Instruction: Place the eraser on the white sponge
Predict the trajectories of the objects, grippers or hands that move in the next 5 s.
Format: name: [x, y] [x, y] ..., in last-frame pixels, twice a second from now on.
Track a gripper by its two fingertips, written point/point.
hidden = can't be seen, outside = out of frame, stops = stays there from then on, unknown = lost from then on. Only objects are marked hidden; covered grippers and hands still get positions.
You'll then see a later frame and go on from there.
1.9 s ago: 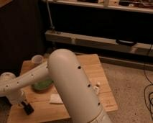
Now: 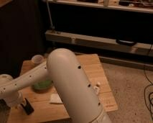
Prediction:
robot gripper: [25, 104]/[17, 108] [25, 104]/[18, 108] [25, 104]/[19, 109] [26, 104]/[19, 110] [27, 105]/[20, 111] [28, 105]/[20, 112] [29, 105]/[21, 113] [30, 105]/[21, 113] [30, 105]/[22, 112] [31, 104]/[23, 112] [32, 104]/[24, 112]

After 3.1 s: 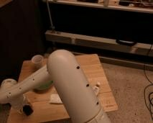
black eraser: [26, 107] [27, 107] [27, 107] [28, 107] [29, 106] [29, 106] [30, 106] [30, 106] [31, 105] [32, 105] [32, 105]
robot gripper: [29, 105]/[21, 113] [30, 105]/[22, 113] [30, 105]/[22, 112] [31, 104]/[23, 112] [32, 104]/[24, 112] [32, 104]/[24, 111] [33, 103]/[25, 111] [34, 103]/[26, 110] [34, 103]/[27, 110] [35, 102]/[27, 110] [35, 102]/[28, 109]

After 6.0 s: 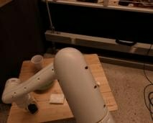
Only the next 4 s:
black eraser: [31, 106] [35, 105] [39, 103] [43, 102] [46, 101] [50, 100] [54, 99] [58, 98] [62, 97]
robot gripper: [35, 103]/[27, 110] [39, 102]/[31, 109] [43, 101]/[35, 107] [46, 100]/[39, 106] [50, 99]/[43, 104] [54, 98]/[47, 103] [58, 97]/[51, 101] [62, 96]/[55, 100] [65, 95]/[59, 98]

